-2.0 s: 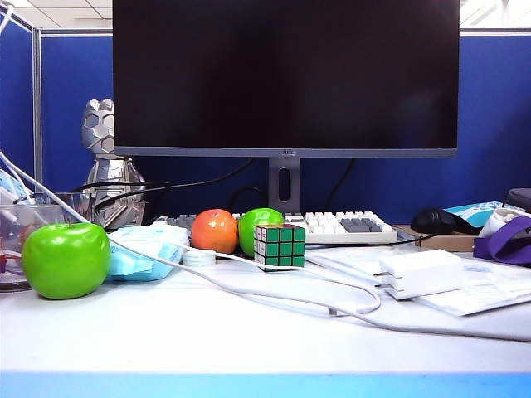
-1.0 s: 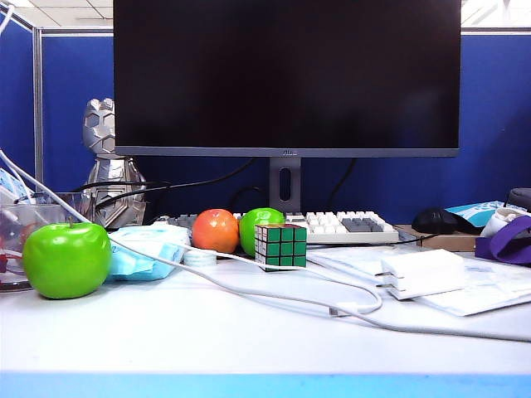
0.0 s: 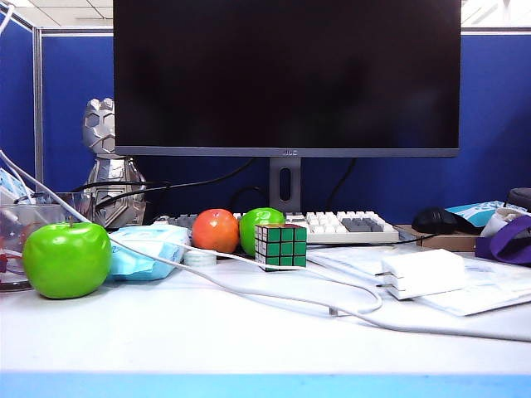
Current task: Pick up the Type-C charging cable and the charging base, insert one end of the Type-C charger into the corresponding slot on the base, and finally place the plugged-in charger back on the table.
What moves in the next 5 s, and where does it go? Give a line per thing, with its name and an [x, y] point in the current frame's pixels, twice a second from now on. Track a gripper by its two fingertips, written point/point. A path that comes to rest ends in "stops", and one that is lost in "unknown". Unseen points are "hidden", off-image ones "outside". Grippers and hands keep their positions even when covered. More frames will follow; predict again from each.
white charging base: [421, 274] [421, 274] [421, 274] [421, 274] [421, 274] [415, 271] [422, 262] [464, 253] [458, 263] [455, 266] [449, 240]
robot's right gripper: outside [406, 75]/[406, 75] [370, 203]/[433, 238] [370, 225]/[417, 257] [383, 246]/[427, 277] [397, 266]/[422, 289] [383, 229]/[414, 244] [457, 255]/[489, 253] [430, 268]/[481, 264] [424, 265]/[477, 264] [435, 286]/[470, 285]

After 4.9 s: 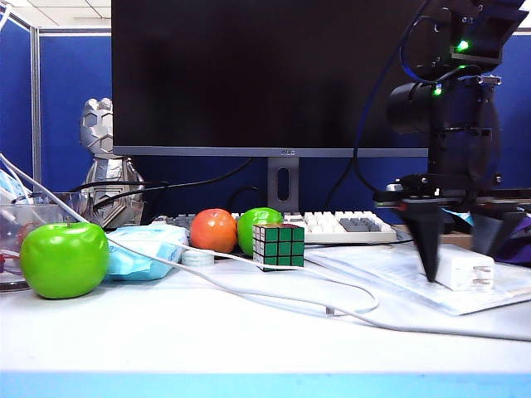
white charging base: [455, 266] [431, 149] hidden hidden hidden hidden hidden hidden hidden hidden hidden
white Type-C charging cable: [236, 258] [236, 258] [236, 258] [236, 258] [236, 258] [236, 258] [236, 258] [233, 257] [232, 217] [228, 146] [214, 194]
robot's left gripper: outside outside outside [239, 20]/[239, 20] [294, 203]/[306, 199] [329, 213]/[351, 207] [354, 303]/[378, 306] [364, 321]/[366, 322] [416, 187]/[418, 186] outside outside
robot's right gripper: [429, 286]/[476, 285] [395, 200]/[427, 205] outside outside stops

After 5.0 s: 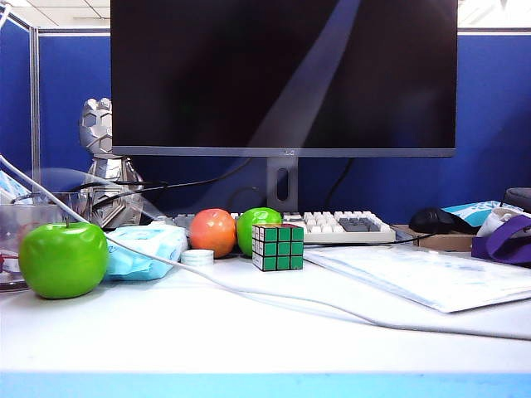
white Type-C charging cable: [214, 194] [210, 197] [203, 194] [197, 190] [195, 190] [193, 187] [192, 189] [193, 196] [194, 200] [196, 203] [199, 209]

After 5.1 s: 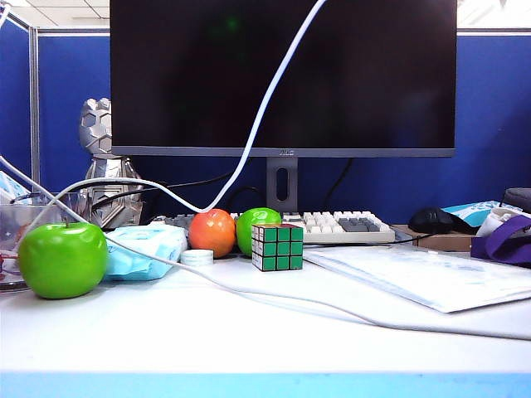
white Type-C charging cable: [199, 210] [198, 210] [193, 204] [189, 196] [189, 192] [190, 198] [192, 192] [192, 196] [193, 201] [195, 208] [195, 211]

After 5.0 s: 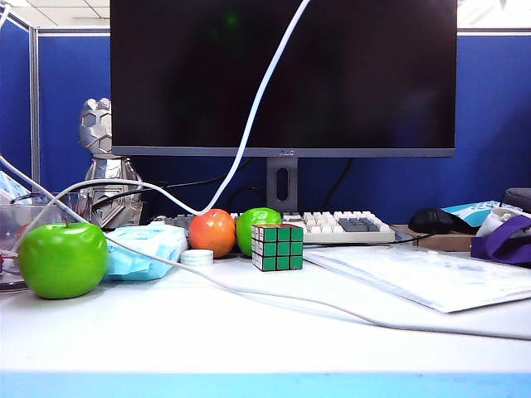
white charging base: hidden hidden hidden hidden hidden [318, 172] [322, 243] [324, 273] stops
white Type-C charging cable: [195, 211] [194, 206] [185, 185] [212, 205] [266, 271] [254, 285] stops
robot's right gripper: outside outside outside outside outside [295, 152]/[322, 167] [305, 269]/[334, 275] [298, 280]/[336, 287] [294, 200]/[330, 210] outside outside

